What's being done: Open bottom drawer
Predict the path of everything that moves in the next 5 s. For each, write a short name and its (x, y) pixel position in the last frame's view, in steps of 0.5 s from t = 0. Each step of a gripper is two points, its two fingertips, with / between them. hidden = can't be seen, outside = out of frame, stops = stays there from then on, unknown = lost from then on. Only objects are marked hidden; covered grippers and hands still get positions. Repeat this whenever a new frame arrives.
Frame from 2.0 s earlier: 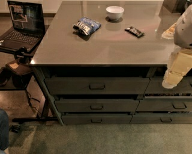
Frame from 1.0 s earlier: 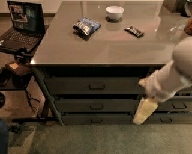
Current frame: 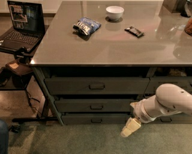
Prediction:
robot gripper: (131, 104)/(123, 136) (126, 110)/(117, 140) (121, 113)/(111, 142) (117, 115)/(107, 142) (118, 115)/(106, 142) (121, 117)/(106, 140) (120, 117)/(105, 139) (119, 117)/(103, 139) (117, 117)/(102, 139) (116, 117)/(102, 140) (116, 116)/(102, 138)

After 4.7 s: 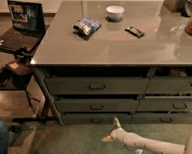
robot gripper: (115, 117)/(102, 140) (116, 115)/(102, 137) (116, 114)/(102, 134) (117, 112)/(103, 131) (117, 112)/(103, 128) (114, 112)/(101, 127) (112, 112)/(100, 127) (112, 112)/(100, 125) (112, 112)/(101, 124) stops

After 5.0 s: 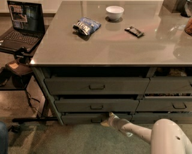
robot gripper: (111, 112)/(101, 123) (110, 112)/(102, 121) (109, 112)/(102, 120) (109, 112)/(103, 119) (109, 112)/(104, 119) (109, 114)/(104, 120) (110, 115)/(108, 120) (110, 117)/(108, 120) (110, 117)/(108, 120) (110, 117)/(108, 121) (111, 116)/(106, 123)

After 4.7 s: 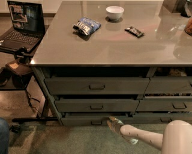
robot gripper: (109, 117)/(107, 121) (112, 115)/(106, 125) (115, 113)/(104, 129) (117, 112)/(103, 131) (117, 112)/(104, 130) (117, 112)/(105, 127) (116, 112)/(107, 122) (115, 113)/(107, 122) (114, 113)/(107, 123) (114, 114)/(107, 124) (114, 115)/(107, 125)

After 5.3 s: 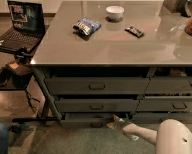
dark gray drawer with black handle: (97, 121) (97, 122) (96, 122) (97, 123) (97, 124) (97, 124) (97, 125) (97, 125) (97, 126) stops
robot gripper: (114, 115)/(107, 125) (113, 116)/(107, 126) (113, 118)/(107, 127) (114, 120)/(110, 127) (114, 122)/(111, 128) (114, 123)/(111, 129) (114, 124)/(111, 130) (114, 126)/(111, 131) (114, 127)/(111, 132) (114, 130)/(112, 133) (114, 131)/(113, 133)

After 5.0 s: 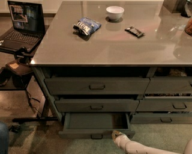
robot gripper: (114, 131)/(113, 133) (114, 131)/(113, 133) (114, 131)/(112, 134) (119, 127)/(108, 142) (119, 124)/(106, 143) (117, 120)/(105, 142) (117, 119)/(104, 141) (114, 122)/(105, 137) (110, 128)/(106, 134) (110, 127)/(108, 132) (111, 131)/(110, 133)

